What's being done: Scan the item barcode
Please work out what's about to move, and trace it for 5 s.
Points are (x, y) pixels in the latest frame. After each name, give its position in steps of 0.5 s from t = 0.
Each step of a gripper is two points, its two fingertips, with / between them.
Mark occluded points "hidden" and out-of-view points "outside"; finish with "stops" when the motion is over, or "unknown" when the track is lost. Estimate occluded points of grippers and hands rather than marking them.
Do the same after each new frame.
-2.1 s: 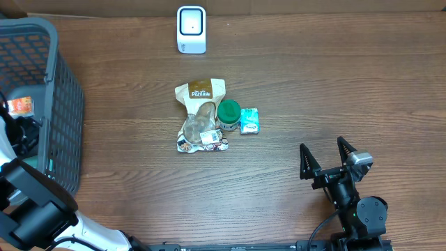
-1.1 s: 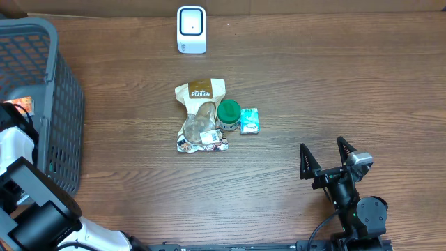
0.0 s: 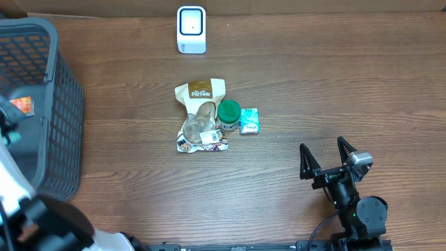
teal wipes packet: (7, 137) (42, 61) (139, 120) (175, 167) stops
robot's left gripper: (3, 123)/(3, 122) (62, 77)/(63, 76) (153, 110)/(153, 110) (166, 129)/(166, 129) (142, 79)/(171, 78) outside/(29, 46) outside/(22, 88) (13, 98)/(32, 92) (20, 105)/(38, 101) (28, 107)/(30, 107) (31, 120)/(31, 120)

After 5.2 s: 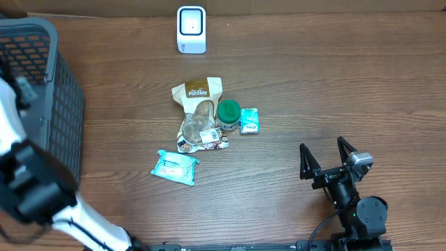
robot's left gripper: (16, 104)/(16, 104) (51, 65)/(51, 65) (153, 93)/(153, 93) (158, 118)/(159, 118) (151, 114)/(172, 114) (140, 86)/(173, 89) (119, 85)/(157, 89) (127, 93)/(161, 98) stops
robot's right gripper: (301, 148)/(335, 140) (301, 148)/(335, 140) (301, 148)/(335, 140) (301, 148)/(335, 140) (301, 148)/(335, 140) (301, 148)/(335, 140) (301, 148)/(335, 140) (300, 149)/(334, 140) (294, 146)/(327, 136) (288, 116)/(321, 116) (271, 102)/(294, 104)

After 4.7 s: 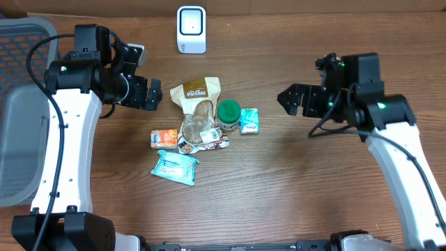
robot's left gripper: (127, 92)/(161, 97) (127, 91)/(161, 97) (126, 87)/(161, 93) (97, 98)/(133, 94) (87, 101)/(122, 96) stops
robot's right gripper: (279, 102)/(309, 103) (273, 108)/(294, 111) (275, 112)/(297, 115) (275, 113)/(297, 116) (275, 112)/(297, 116) (275, 111)/(297, 115) (272, 106)/(291, 110) (270, 105)/(284, 108) (255, 110)/(268, 112) (247, 120)/(258, 122) (253, 126)/(254, 127)

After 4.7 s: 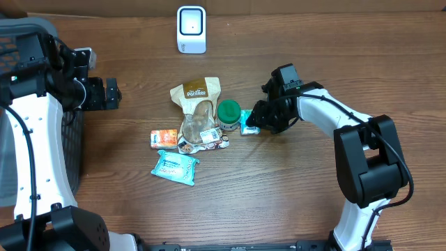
small teal tissue pack: (250, 122) (253, 115) (256, 107) (257, 99) (255, 94) (245, 82) (230, 47) (229, 6) hidden (190, 16) (187, 17)
robot's right gripper: (249, 124)/(258, 126) (254, 128)/(254, 128) (265, 122)/(265, 122) (259, 103)/(259, 103) (256, 104)/(256, 104) (239, 88)/(239, 88) (241, 56)/(241, 56) outside (204, 1)/(204, 1) (190, 15)/(190, 15) (190, 17)/(190, 17)

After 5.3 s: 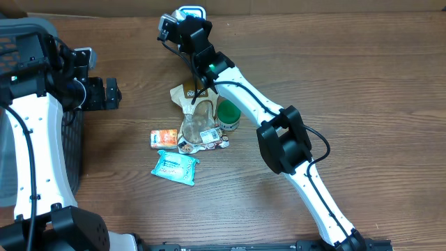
small teal tissue pack: (187, 17) hidden (268, 27) (305, 76) (322, 98) (331, 111) (333, 114) stops
robot's right gripper: (192, 19)/(192, 19) (205, 13)/(205, 13) (287, 44)/(287, 44) (310, 87)/(310, 87) (325, 107)/(325, 107) (333, 109)/(339, 114) (329, 103)/(341, 110) (254, 96)/(281, 89) (225, 108)/(247, 85) (221, 119)/(239, 95) (219, 124)/(235, 101)

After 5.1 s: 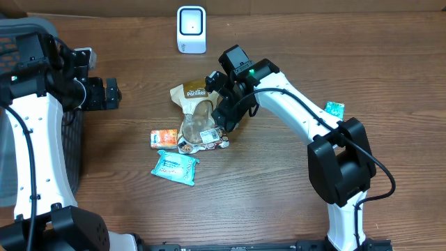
jar with green lid: (228, 116) (231, 114) (244, 108) (253, 107) (253, 107) (253, 107) (254, 106) (245, 105) (228, 83) (229, 61) (222, 59)
robot's right gripper: (220, 124)/(236, 101) (225, 120)/(238, 105) (239, 111)/(256, 104) (243, 108)/(264, 103) (243, 103)/(265, 97) (243, 106)/(266, 99) (246, 106)/(263, 100) (236, 102)/(253, 98) (228, 74)/(235, 74) (236, 60)/(239, 60) (210, 38)/(227, 30)

